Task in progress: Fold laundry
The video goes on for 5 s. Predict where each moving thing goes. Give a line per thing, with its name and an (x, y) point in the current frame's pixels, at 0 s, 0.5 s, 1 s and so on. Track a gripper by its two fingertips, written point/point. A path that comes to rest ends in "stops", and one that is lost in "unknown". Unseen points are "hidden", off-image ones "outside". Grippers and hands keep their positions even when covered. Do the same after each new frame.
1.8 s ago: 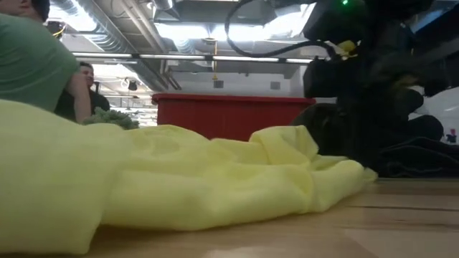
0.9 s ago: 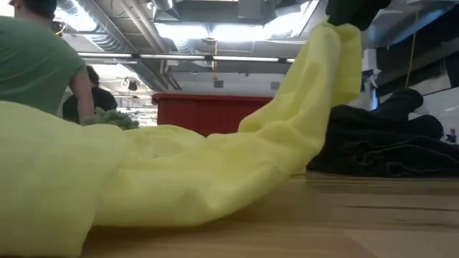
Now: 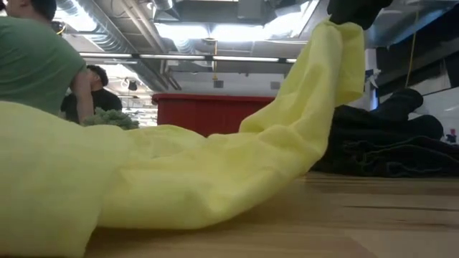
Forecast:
yellow t-shirt: (165, 160) (182, 88) (173, 68) (175, 68) (225, 70) (275, 71) (273, 61) (162, 72) (174, 73) (182, 77) (182, 81)
robot's right gripper: (331, 22)/(331, 22) outside outside outside outside outside outside outside outside outside outside

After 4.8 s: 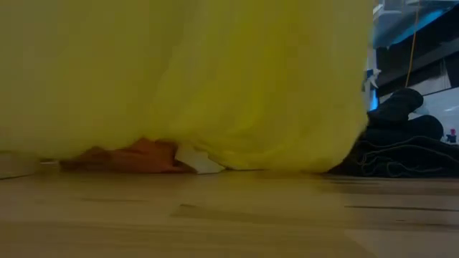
yellow t-shirt: (186, 79) (177, 83) (166, 83) (153, 79) (156, 79) (179, 79) (176, 75) (176, 78) (184, 89) (200, 105) (204, 109)

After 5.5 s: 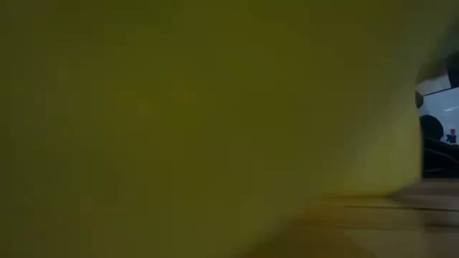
yellow t-shirt: (204, 118) (181, 110) (166, 122) (153, 137) (151, 146) (151, 150) (151, 150) (151, 150) (151, 150) (172, 149) (207, 147)
robot's left gripper: outside outside (120, 5)/(120, 5) (91, 56)/(91, 56) (81, 83)/(87, 82) (80, 75)/(95, 70) (54, 25)/(61, 9) outside outside outside outside
robot's right gripper: outside outside (282, 24)/(282, 24) (257, 79)/(257, 79) (256, 98)/(257, 101) (252, 78)/(257, 93) (314, 12)/(307, 36) (333, 73)/(331, 102) (308, 147)/(323, 169) (341, 84)/(341, 85) (454, 80)/(454, 80)

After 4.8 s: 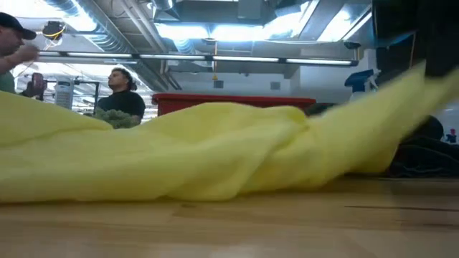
yellow t-shirt: (204, 147) (212, 147) (212, 147) (212, 136) (214, 108) (227, 99) (233, 165) (233, 167) (230, 173) (226, 179) (225, 180)
robot's left gripper: outside outside outside outside outside outside outside outside (112, 3)/outside (21, 14)/(20, 11) (18, 143)/(18, 143)
robot's right gripper: (434, 79)/(434, 80) (449, 79)/(449, 79) (437, 81)/(437, 81) (437, 81)/(437, 81) outside outside outside outside outside (413, 92)/(405, 108) (304, 132)/(304, 132)

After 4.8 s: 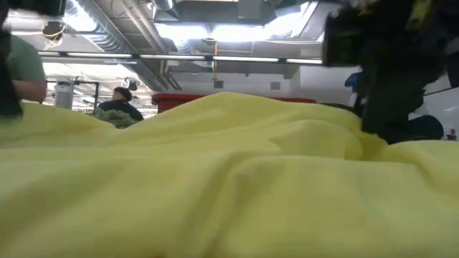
yellow t-shirt: (226, 179) (224, 181) (223, 182) (224, 183) (232, 178) (243, 172) (247, 172) (247, 172) (213, 181) (179, 185) (169, 183)
robot's left gripper: (18, 115)/(18, 115) (9, 145)/(9, 145) (11, 138)/(11, 138) (58, 151)/(58, 151) (99, 165)/(99, 165) (137, 161)/(137, 161) (142, 101)/(142, 101) (170, 126)/(170, 126) (114, 180)/(114, 180) (68, 131)/(68, 131) (6, 45)/(6, 45)
robot's right gripper: (362, 126)/(361, 127) (268, 126)/(268, 126) (283, 106)/(283, 106) (337, 104)/(337, 104) (369, 156)/(369, 156) (360, 142)/(360, 142) (365, 98)/(365, 98) (320, 144)/(320, 144) (328, 165)/(328, 165) (294, 111)/(294, 111) (291, 76)/(291, 76)

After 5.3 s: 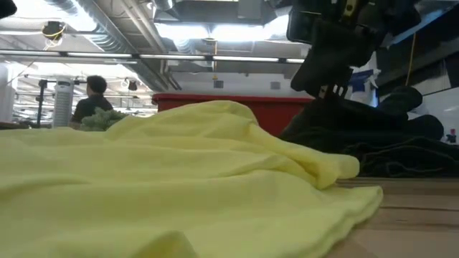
yellow t-shirt: (169, 183) (169, 183) (169, 183) (149, 122) (147, 108) (152, 106) (161, 104) (163, 80) (131, 72) (132, 70) (139, 65)
white cloth: hidden hidden hidden (190, 172) (190, 172) (191, 172) (192, 172) (235, 174) (262, 176) stops
robot's left gripper: outside outside outside (36, 6)/(36, 5) (91, 3)/(91, 3) outside outside outside outside outside outside
robot's right gripper: (292, 85)/(292, 85) (284, 99)/(284, 99) (291, 108)/(291, 108) (307, 70)/(304, 74) (312, 47)/(284, 83) (302, 100)/(279, 125) (270, 171)/(264, 169) outside outside outside outside

